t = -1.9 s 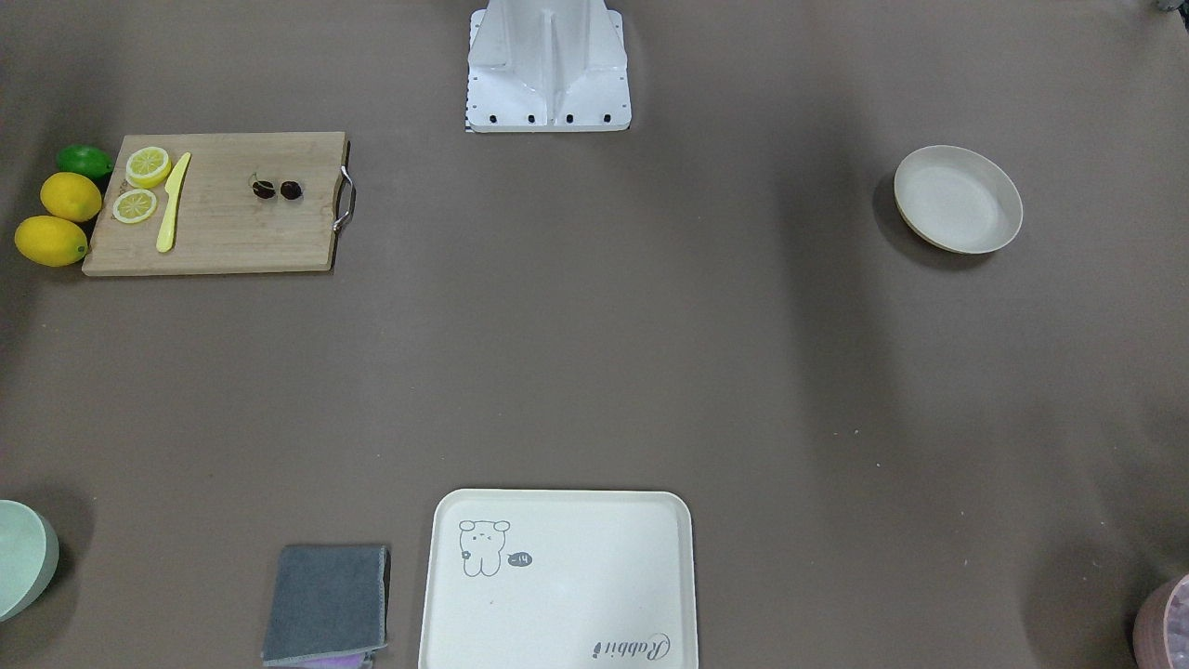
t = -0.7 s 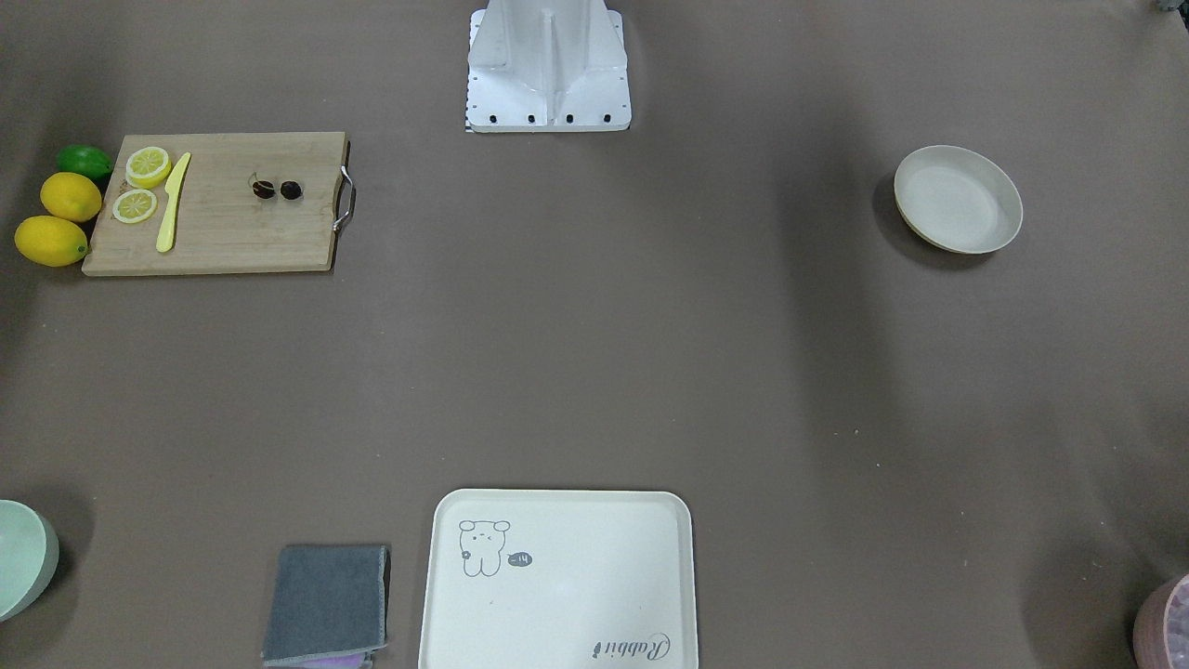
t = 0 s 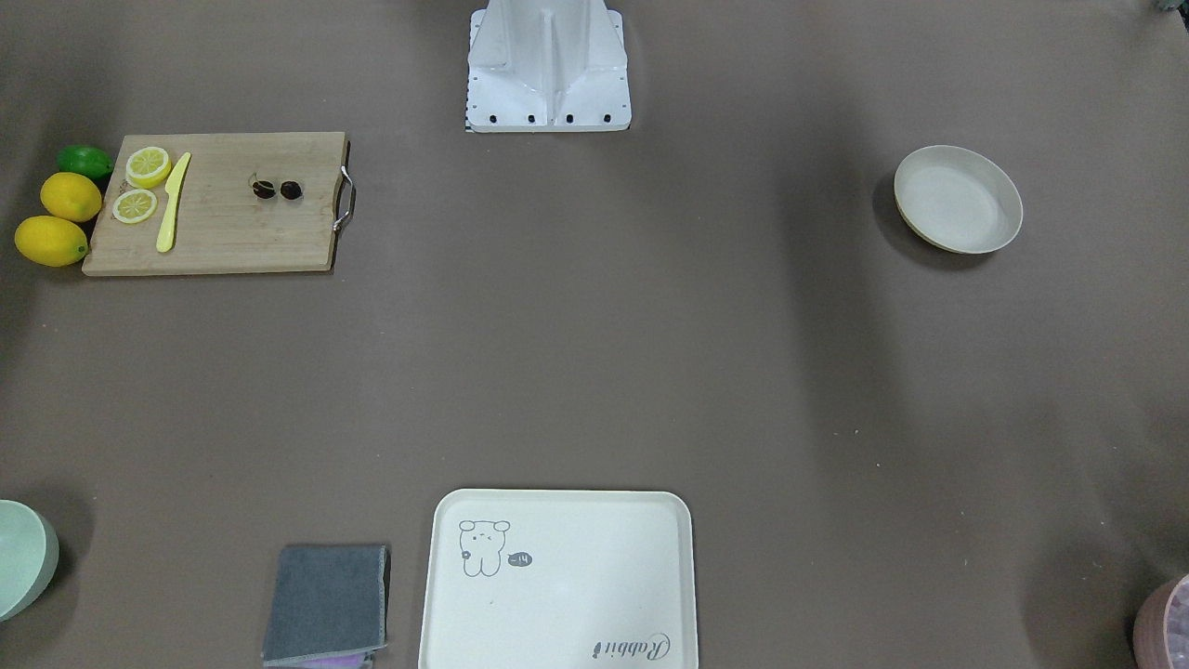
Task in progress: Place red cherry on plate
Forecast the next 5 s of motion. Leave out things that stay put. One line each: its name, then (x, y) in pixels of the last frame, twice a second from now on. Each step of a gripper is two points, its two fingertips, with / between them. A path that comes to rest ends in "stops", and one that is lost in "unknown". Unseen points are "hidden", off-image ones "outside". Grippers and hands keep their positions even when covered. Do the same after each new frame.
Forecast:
robot's left gripper: outside outside outside/(1162, 248) (1126, 264)/(1069, 242) (1084, 235)/(1034, 208) (1056, 233)/(1012, 206) (1034, 231)/(1013, 216) (1026, 235)/(1006, 221) (1014, 237)/(998, 225) (1001, 233)/(994, 228) (1001, 223)/(999, 222)

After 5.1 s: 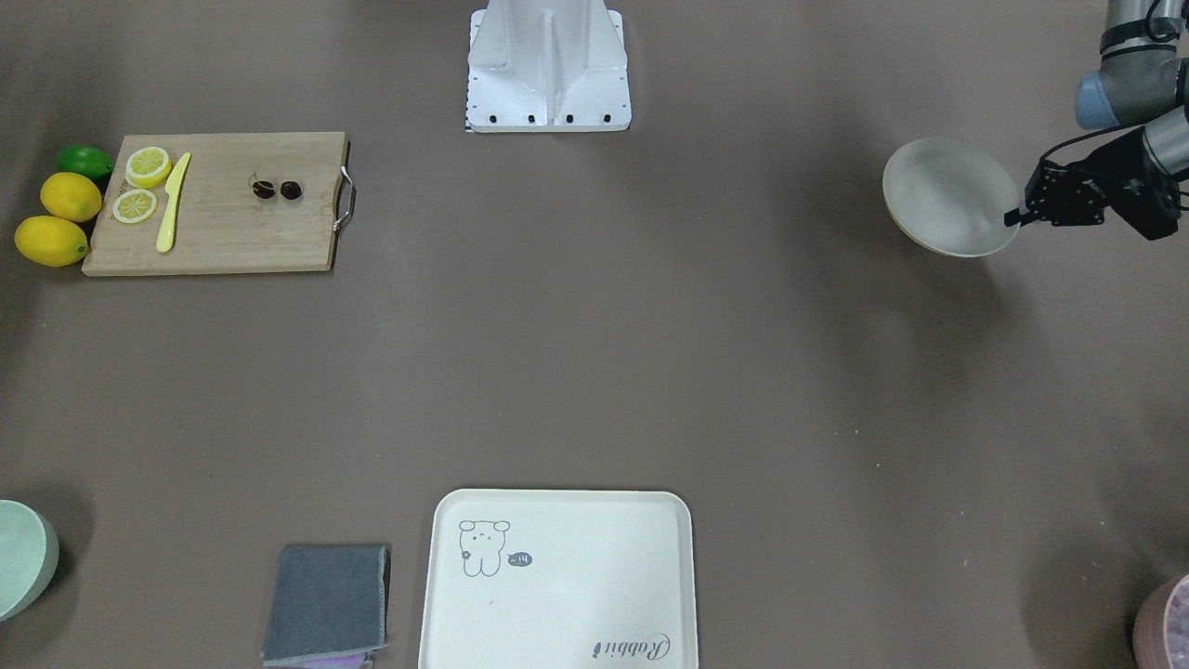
round cream plate: (951, 197) (928, 265) (762, 291) (613, 307) (587, 308) (561, 310) (546, 310) stops
robot's left gripper: (1006, 225)/(1004, 223) (992, 277)/(991, 276) (829, 330)/(827, 329) (659, 307)/(657, 306) (616, 306)/(614, 306) (615, 305)/(613, 304) (645, 308)/(601, 300) (733, 363)/(673, 349) (798, 384)/(734, 367) (817, 389)/(753, 373) (818, 390)/(754, 374)
robot's right gripper: outside outside outside outside outside outside outside (34, 252)/outside (197, 212)/(130, 214) (291, 178)/(225, 188) (272, 196)/(211, 201)

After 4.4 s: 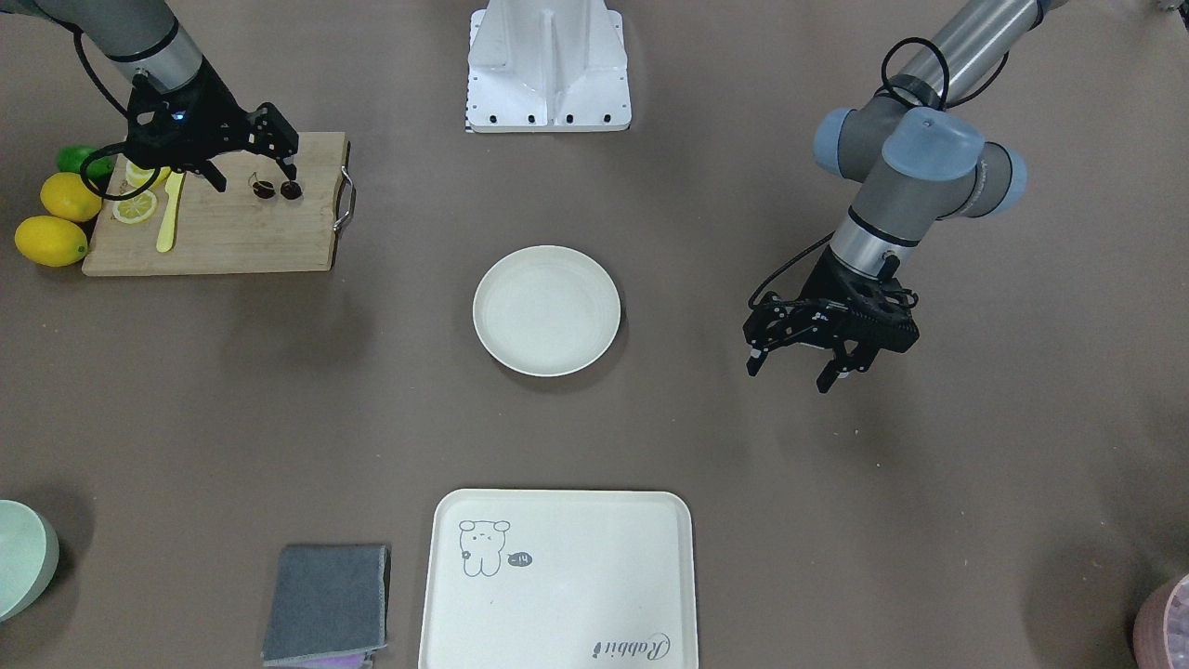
pair of dark red cherries: (277, 190) (277, 190) (277, 190) (277, 190) (273, 184) (269, 179) (279, 180) (358, 209) (437, 239) (510, 268) (537, 284)
robot's left gripper: (816, 389)/(752, 373) (818, 390)/(754, 374) (816, 389)/(752, 373) (814, 390)/(750, 373) (813, 390)/(749, 373) (816, 390)/(751, 374) (821, 391)/(756, 375) (879, 399)/(813, 383) (1014, 404)/(945, 386) (1125, 394)/(1052, 378) (1149, 395)/(1075, 380)
robot's right gripper: (289, 179)/(223, 189) (274, 194)/(213, 200) (268, 199)/(214, 203) (277, 190)/(230, 194) (265, 186)/(229, 189) (253, 182)/(251, 183) (257, 174)/(256, 175) (329, 182)/(328, 183) (450, 215)/(448, 215) (510, 268)/(508, 268) (539, 280)/(536, 281)

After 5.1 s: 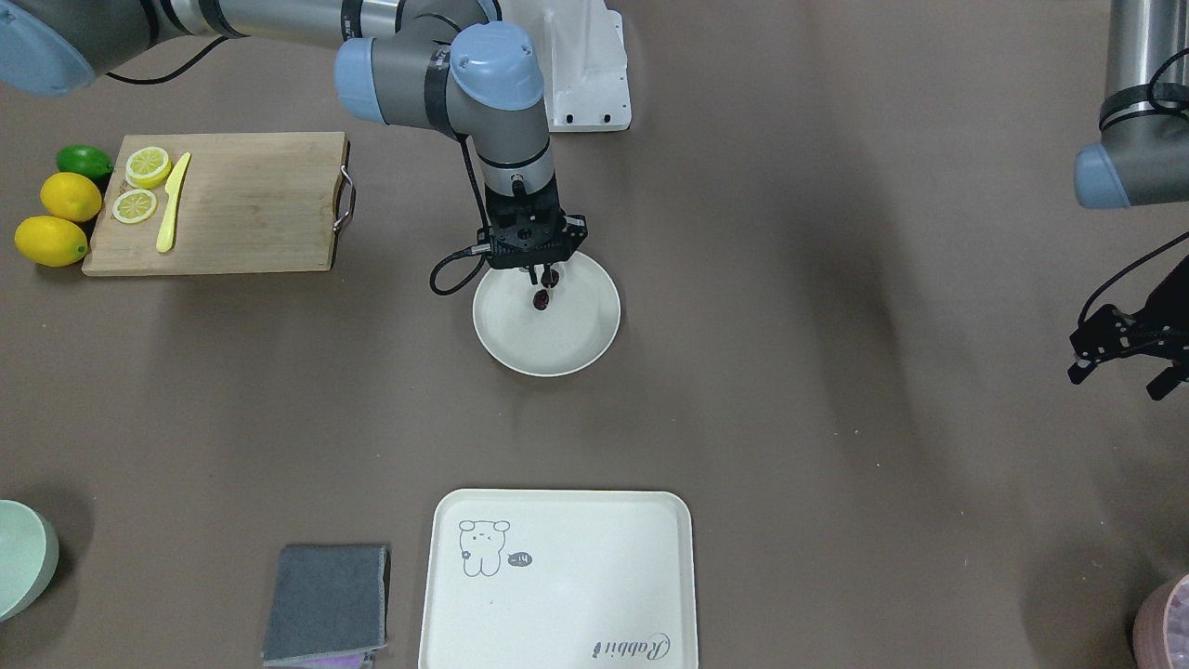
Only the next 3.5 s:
robot's left gripper: (1149, 395)/(1075, 379) (1150, 382)/(1079, 367) outside/(1178, 348) outside outside outside stops
robot's right gripper: (543, 280)/(536, 281) (554, 272)/(503, 277) (405, 261)/(330, 264) (192, 254)/(107, 261) outside outside outside outside

